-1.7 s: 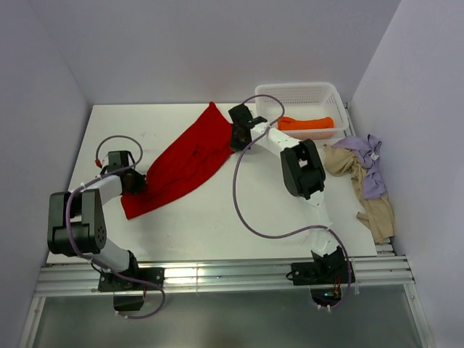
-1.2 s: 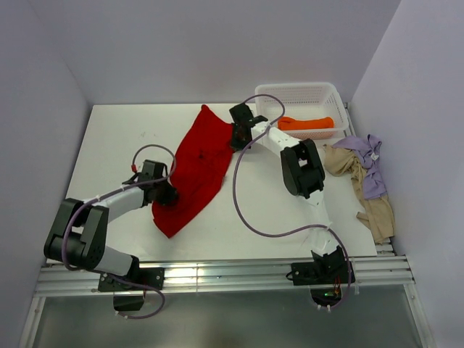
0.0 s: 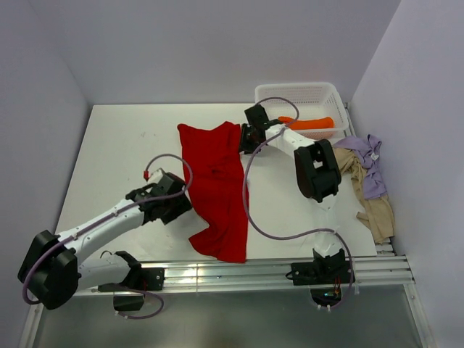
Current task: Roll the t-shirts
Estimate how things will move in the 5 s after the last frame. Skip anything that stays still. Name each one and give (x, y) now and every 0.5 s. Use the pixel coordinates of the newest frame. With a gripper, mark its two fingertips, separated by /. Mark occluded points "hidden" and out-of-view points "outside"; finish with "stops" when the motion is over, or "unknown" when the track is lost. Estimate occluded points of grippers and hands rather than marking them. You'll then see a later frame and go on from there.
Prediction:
red t-shirt: (217, 190) (217, 190) (217, 189) (210, 186) stops
robot's left gripper: (176, 216)/(190, 208) (176, 183)/(186, 176) (184, 168)/(192, 162) (185, 153)/(185, 152) (182, 153)/(185, 151) (163, 179)/(178, 168) (171, 223)/(185, 215) (171, 236)/(183, 229) (172, 238)/(183, 232) (173, 239)/(184, 233) (175, 247)/(189, 241)
robot's right gripper: (238, 152)/(244, 153) (241, 159)/(247, 160) (235, 162)/(239, 163) (236, 155)/(236, 155) (234, 149)/(239, 150) (234, 174)/(243, 175) (223, 232)/(231, 231) (229, 245)/(237, 245) (232, 248)/(241, 248) (237, 244)/(237, 244) (246, 242)/(246, 242)

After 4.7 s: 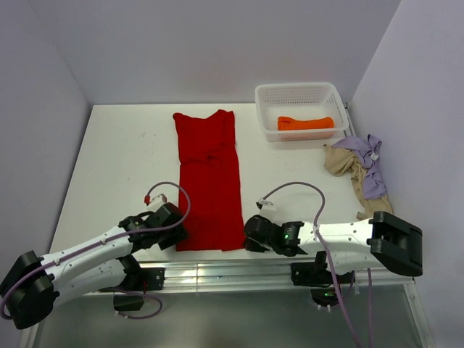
red t-shirt: (209, 183) (210, 183) (210, 183) (210, 183) (209, 183) (209, 183) (209, 183) (209, 183) (209, 179) (208, 173) (207, 168)
robot's left gripper: (176, 242)/(188, 235) (168, 253)/(185, 246) (180, 248)/(189, 244) (189, 245)/(189, 245) (181, 251)/(187, 248) (172, 255)/(181, 252) (177, 253)/(182, 251) (180, 251)/(180, 251) (184, 239)/(184, 239) (182, 217)/(182, 217) (178, 206)/(178, 206)
robot's right gripper: (244, 244)/(244, 244) (246, 242)/(246, 242) (246, 242)/(246, 242) (247, 243)/(247, 243) (245, 238)/(245, 238) (244, 241)/(244, 241) (243, 242)/(243, 242) (243, 242)/(243, 242) (240, 233)/(240, 233) (240, 216)/(240, 216) (237, 202)/(237, 202)

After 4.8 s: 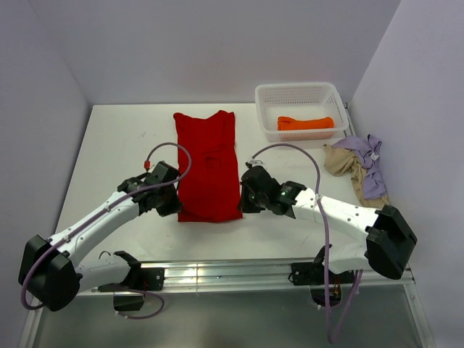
robot's left gripper: (179, 210)/(179, 210) (177, 199)/(177, 199) (177, 194)/(177, 194) (178, 189)/(178, 189) (169, 188)/(181, 182) (168, 198)/(183, 188) (168, 207)/(184, 196) (169, 205)/(183, 196) (173, 206)/(187, 199) (184, 219)/(197, 215) (187, 222)/(198, 219)
robot's right gripper: (239, 207)/(239, 207) (237, 196)/(237, 196) (236, 192)/(236, 192) (235, 182)/(235, 182) (232, 176)/(244, 177) (246, 189)/(256, 189) (240, 209)/(250, 208) (231, 207)/(242, 204) (243, 209)/(243, 209) (250, 212)/(250, 212) (250, 212)/(250, 212)

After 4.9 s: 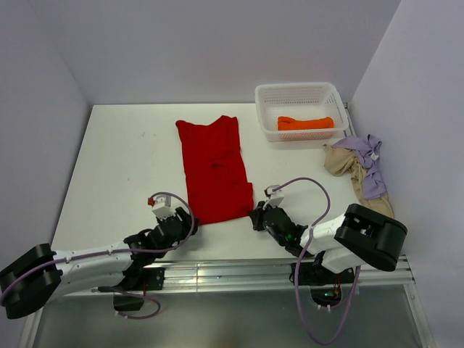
red t-shirt: (215, 172) (217, 173) (219, 178) (221, 187) (222, 192) (222, 193) (222, 188) (222, 182) (222, 180) stops
robot's left gripper: (187, 222)/(198, 219) (193, 221)/(195, 220) (194, 225)/(194, 225) (194, 233)/(194, 233) (190, 236)/(190, 236) (190, 235)/(190, 235) (191, 223)/(191, 223) (188, 210)/(188, 210) (191, 198)/(191, 198) (190, 189)/(190, 189) (191, 185)/(191, 185)
robot's right gripper: (250, 212)/(250, 212) (249, 212)/(249, 212) (248, 221)/(248, 221) (248, 236)/(248, 236) (248, 241)/(248, 241) (253, 240)/(253, 240) (252, 229)/(252, 229) (250, 215)/(250, 215) (250, 202)/(250, 202) (250, 191)/(250, 191) (250, 185)/(250, 185)

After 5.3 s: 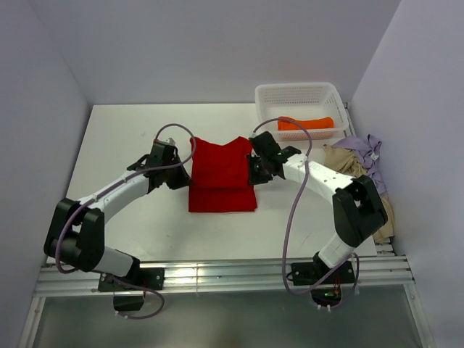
robot's left gripper: (192, 182)/(192, 182) (186, 177)/(195, 172) (193, 177)/(200, 173) (195, 181)/(202, 177) (175, 189)/(192, 179) (177, 202)/(193, 196) (183, 207)/(199, 203) (184, 207)/(199, 204) (185, 207)/(200, 204) (191, 206)/(202, 204) (195, 206)/(201, 205)
robot's right gripper: (249, 183)/(251, 183) (246, 173)/(255, 173) (239, 176)/(239, 176) (243, 178)/(243, 178) (248, 183)/(254, 183) (250, 198)/(266, 198) (247, 202)/(261, 200) (247, 202)/(258, 200) (249, 201)/(254, 200) (250, 200)/(250, 200) (250, 200)/(250, 200)

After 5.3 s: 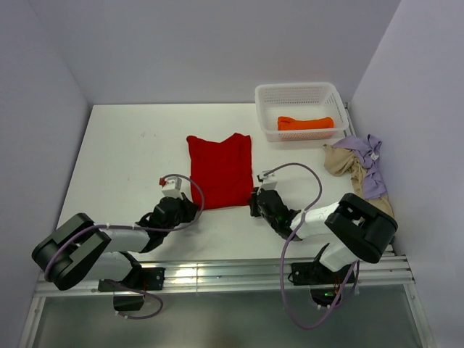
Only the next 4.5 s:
red t-shirt: (221, 173) (224, 179) (227, 187) (227, 191) (226, 192) (225, 193) (225, 189) (225, 184) (226, 183) (227, 193)
robot's left gripper: (198, 205)/(198, 205) (196, 210)/(196, 210) (197, 216)/(197, 216) (195, 222)/(195, 222) (193, 222)/(193, 222) (195, 219)/(195, 219) (192, 209)/(192, 209) (193, 200)/(193, 200) (193, 198)/(193, 198) (194, 217)/(194, 217)
robot's right gripper: (249, 200)/(249, 200) (251, 211)/(251, 211) (255, 222)/(255, 222) (244, 213)/(244, 213) (251, 220)/(251, 220) (254, 222)/(254, 222) (254, 214)/(254, 214) (255, 203)/(255, 203) (255, 206)/(255, 206) (258, 220)/(258, 220)

